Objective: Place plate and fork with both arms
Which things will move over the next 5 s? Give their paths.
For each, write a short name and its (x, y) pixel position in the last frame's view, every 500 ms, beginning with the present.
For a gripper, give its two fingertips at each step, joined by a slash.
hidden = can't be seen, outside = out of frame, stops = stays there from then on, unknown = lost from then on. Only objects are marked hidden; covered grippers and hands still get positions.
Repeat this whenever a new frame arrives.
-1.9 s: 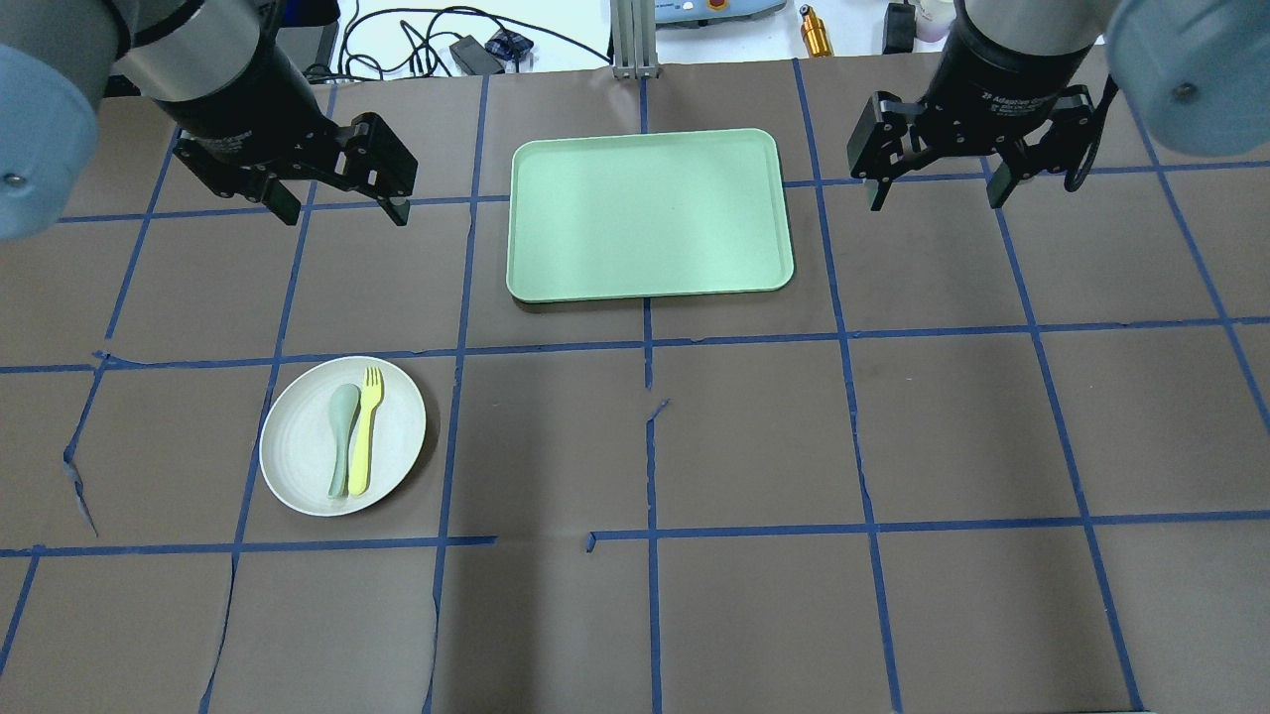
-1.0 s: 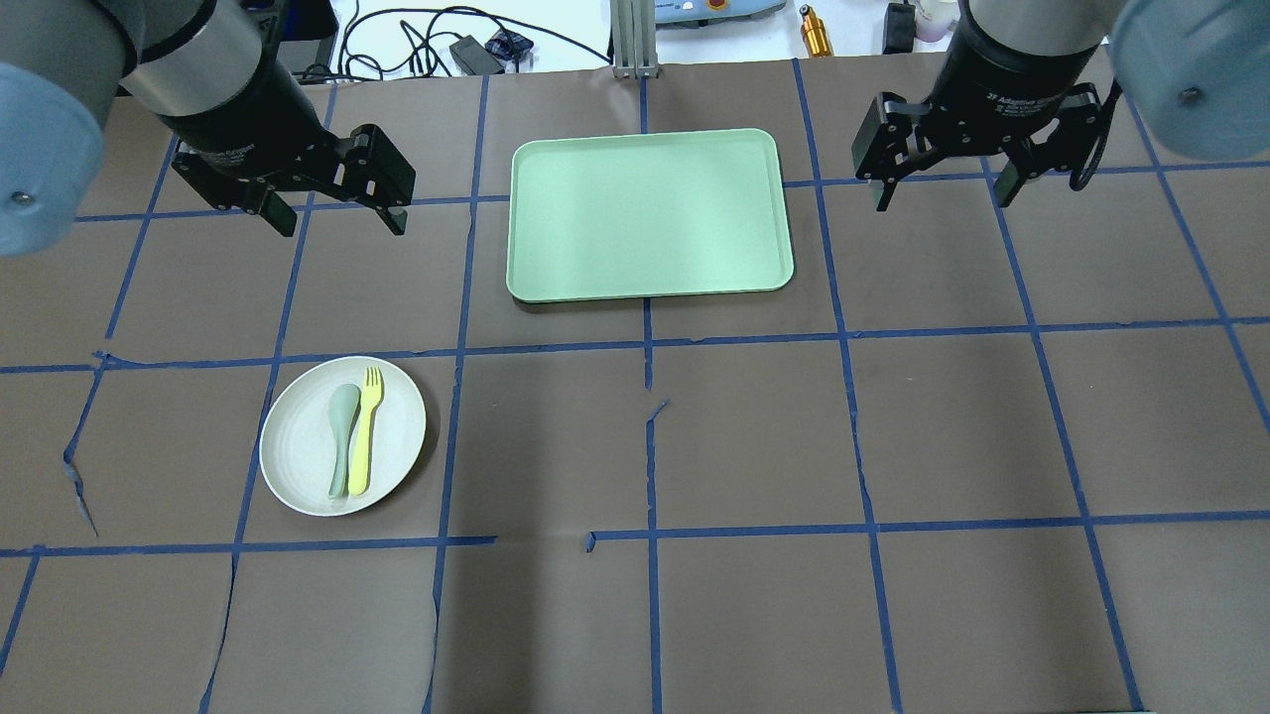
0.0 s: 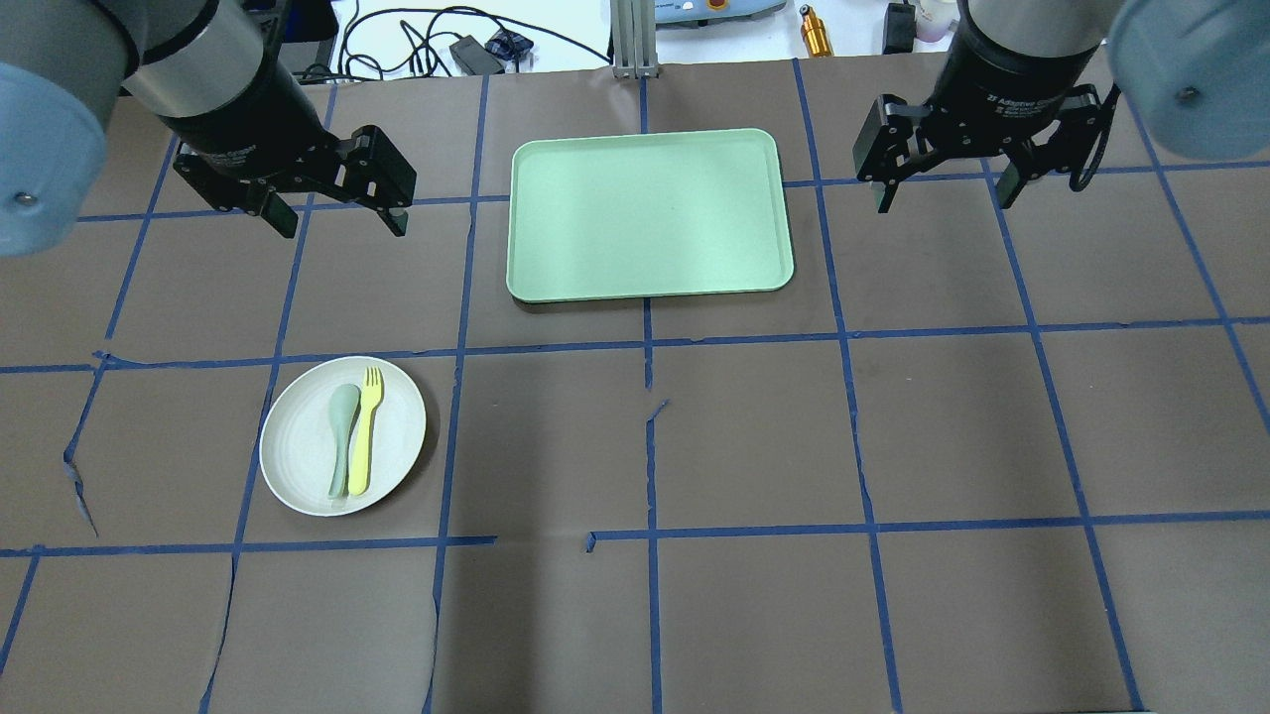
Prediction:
white round plate: (343, 436) (343, 436) (343, 436) (343, 436) (343, 436) (344, 435) (350, 419) (408, 331) (576, 211) (648, 187) (657, 195)
yellow fork: (365, 430) (365, 430) (365, 430) (365, 430) (365, 430) (366, 429) (370, 415) (428, 329) (589, 211) (658, 186) (667, 193)
pale green spoon: (341, 436) (341, 436) (341, 436) (341, 436) (341, 436) (342, 435) (345, 422) (402, 339) (566, 223) (638, 199) (647, 206)
robot's left gripper: (297, 228)/(398, 225) (297, 228)/(398, 224) (273, 228)/(373, 222) (182, 302)/(266, 296) (209, 403)/(277, 400) (239, 442)/(285, 437) (271, 430)/(276, 429) (318, 334)/(322, 333) (501, 216)/(503, 215) (577, 196)/(579, 196) (568, 205)/(595, 198)

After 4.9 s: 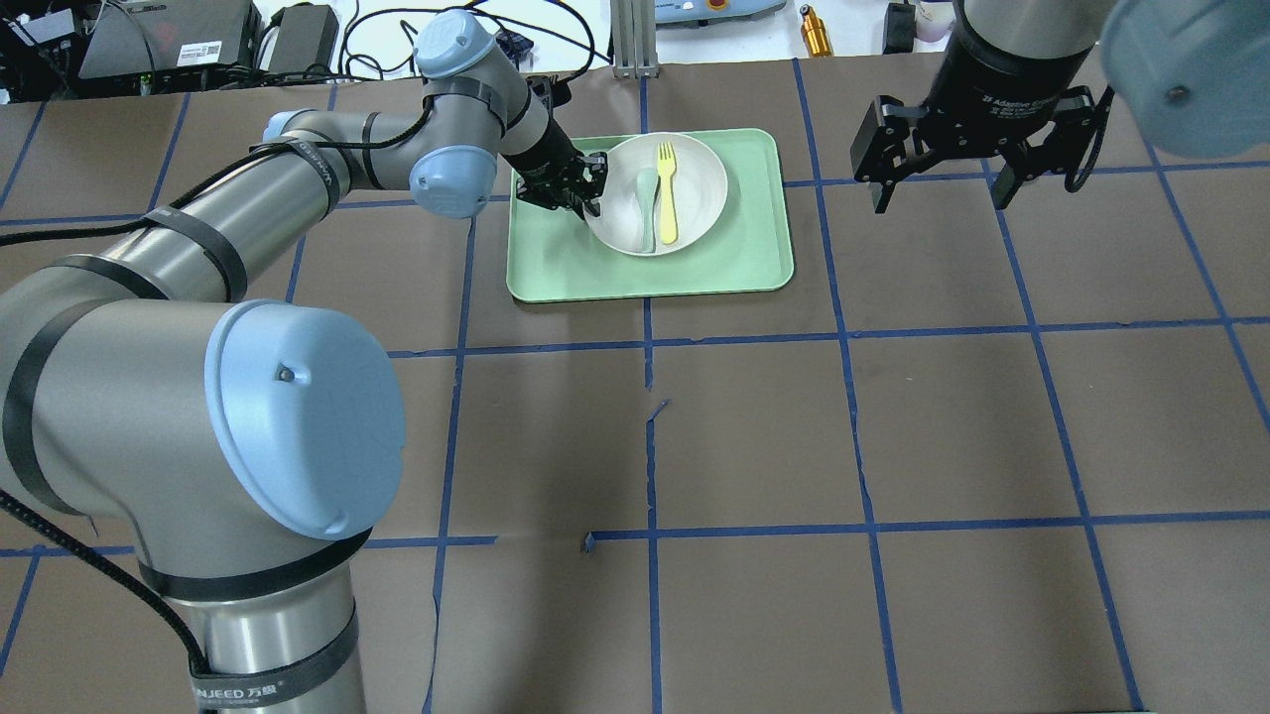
yellow fork: (667, 192) (669, 194) (670, 196) (671, 196) (671, 196) (671, 196) (671, 196) (672, 196) (677, 195) (685, 188) (704, 172)
robot's left gripper: (577, 207)/(593, 203) (483, 174)/(550, 161) (383, 173)/(475, 162) (336, 262)/(437, 253) (333, 267)/(434, 258) (339, 272)/(439, 263) stops
robot's right gripper: (884, 203)/(993, 200) (883, 203)/(993, 200) (882, 203)/(991, 200) (880, 192)/(988, 188) (796, 128)/(888, 117) (689, 168)/(759, 159) (673, 201)/(721, 197) (664, 207)/(708, 205) (671, 215)/(702, 214) (680, 202)/(692, 202) (710, 171)/(717, 170)

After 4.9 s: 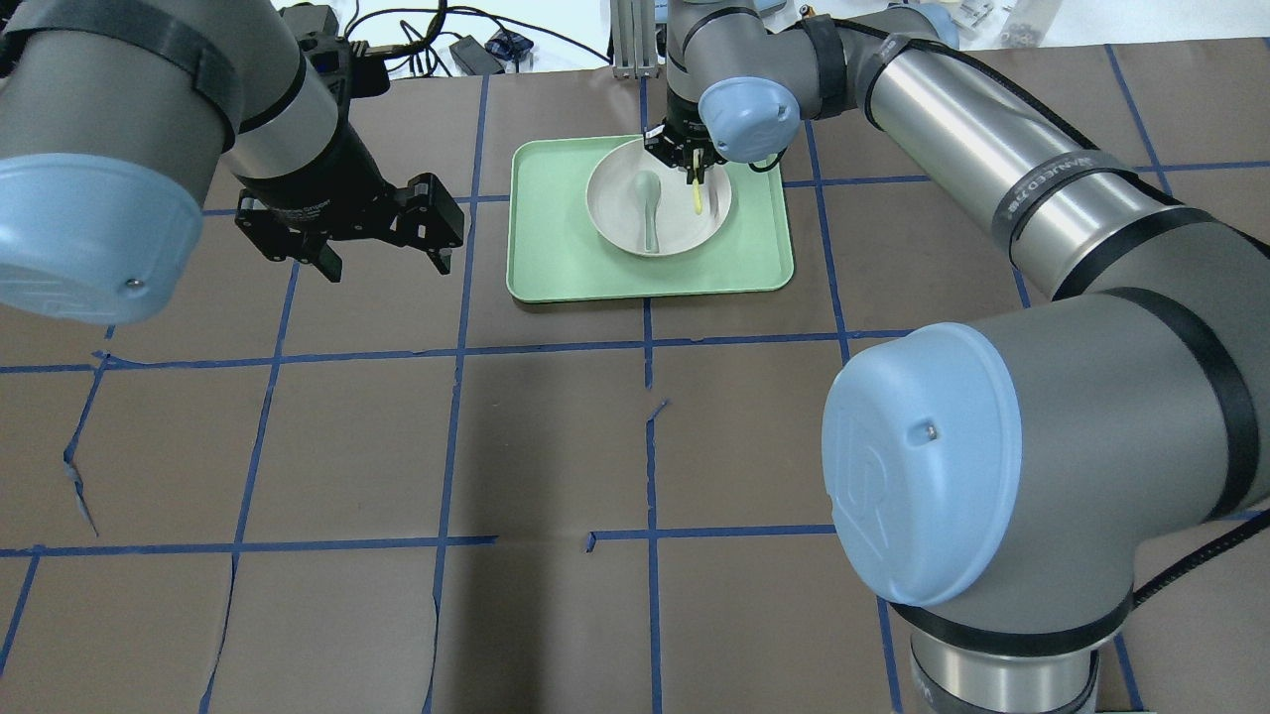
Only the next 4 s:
yellow fork: (696, 169) (738, 187) (775, 205) (760, 210) (748, 212) stops
robot's right gripper: (699, 175)/(706, 174) (773, 196)/(779, 195) (780, 212)/(786, 212) (763, 220)/(775, 220) (747, 190)/(809, 183) (795, 177)/(886, 169) (818, 235)/(924, 230) (813, 251)/(920, 248) (809, 248)/(916, 246)

